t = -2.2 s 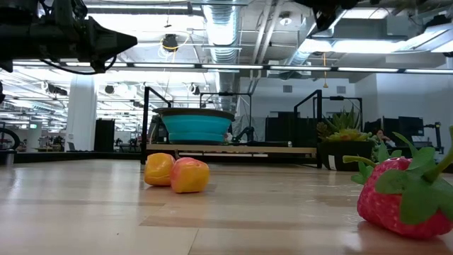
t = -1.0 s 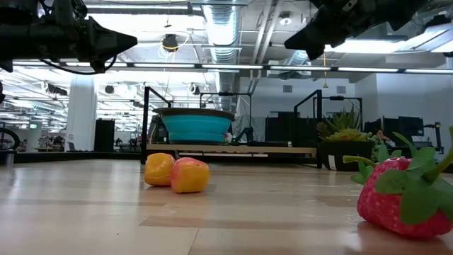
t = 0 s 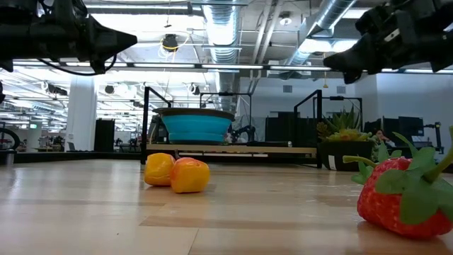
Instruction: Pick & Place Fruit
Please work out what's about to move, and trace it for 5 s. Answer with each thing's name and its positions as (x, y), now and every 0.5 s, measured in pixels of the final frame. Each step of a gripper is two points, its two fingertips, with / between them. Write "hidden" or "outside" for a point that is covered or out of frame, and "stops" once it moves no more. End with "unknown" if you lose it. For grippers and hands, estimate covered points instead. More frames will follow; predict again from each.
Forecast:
robot's left gripper: (137, 40)/(137, 40) (137, 37)/(137, 37) (137, 38)/(137, 38) (137, 34)/(137, 33) (162, 23)/(162, 22) (172, 0)/outside outside outside outside outside outside
robot's right gripper: (323, 62)/(323, 62) (336, 56)/(336, 56) (336, 61)/(336, 61) (334, 70)/(334, 70) (335, 76)/(335, 76) (335, 76)/(335, 76) (336, 74)/(336, 74) stops

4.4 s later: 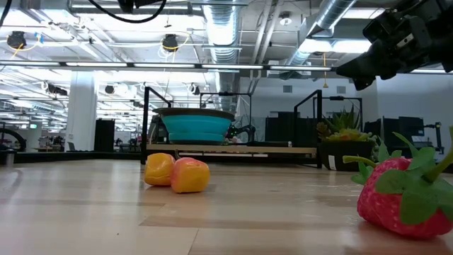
robot's left gripper: outside outside outside (205, 13)/outside (211, 33)/(207, 13) (201, 79)/(191, 61) (198, 97)/(189, 82) (197, 99)/(187, 85) (184, 117)/(170, 111) (174, 161)/(151, 161) (178, 174)/(155, 176)

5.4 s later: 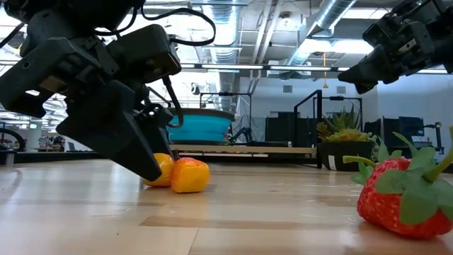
yellow-orange toy fruit: (159, 170) (159, 169) (160, 169) (160, 169) (160, 169) (162, 168) (170, 163) (178, 159) (193, 144) (218, 112) (242, 79)
robot's left gripper: (176, 175)/(159, 176) (175, 174)/(162, 175) (173, 175)/(163, 175) (175, 175)/(165, 175) (175, 175)/(165, 175) (175, 175)/(165, 175) (175, 175)/(166, 175) (179, 172)/(172, 174) (205, 154)/(205, 154) (232, 129)/(235, 125) (260, 85)/(266, 78)

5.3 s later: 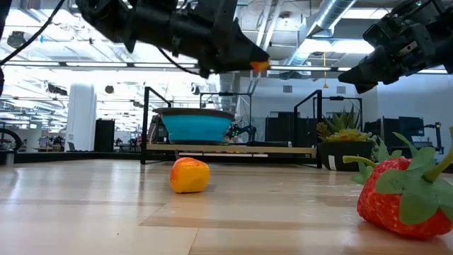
yellow-orange toy fruit: (257, 60) (204, 23) (198, 59) hidden hidden hidden hidden hidden hidden hidden hidden
robot's left gripper: (261, 64)/(268, 59) (208, 26)/(214, 24) (198, 60)/(205, 60) (197, 84)/(205, 85) (194, 84)/(208, 86) (194, 84)/(208, 86) (196, 83)/(209, 84) (208, 77)/(217, 77) (220, 64)/(228, 62) (227, 47)/(233, 44) (228, 37)/(234, 31)

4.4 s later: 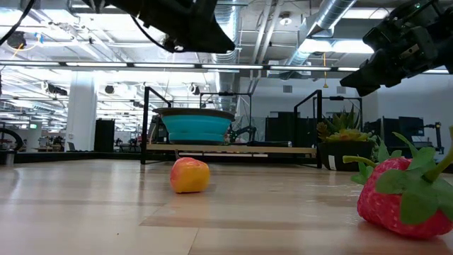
robot's left gripper: (226, 50)/(233, 47) (227, 39)/(234, 35) (233, 20)/(238, 7) outside outside outside outside (223, 9)/(223, 8) outside (227, 11)/(227, 11) outside
robot's right gripper: (340, 83)/(340, 83) (340, 83)/(340, 83) (336, 71)/(336, 71) stops

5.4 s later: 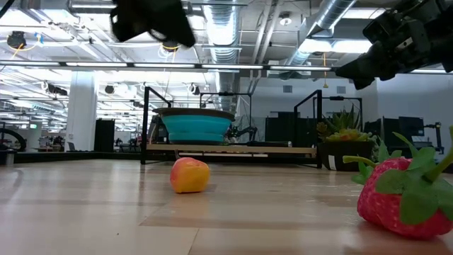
robot's left gripper: (196, 44)/(196, 44) (189, 51)/(189, 51) (192, 64)/(200, 51) (179, 80)/(204, 34) (173, 81)/(207, 33) (147, 115)/(182, 80) (153, 125)/(189, 85) (156, 123)/(192, 82) (155, 123)/(195, 79) (162, 118)/(208, 71) (164, 170)/(219, 120)

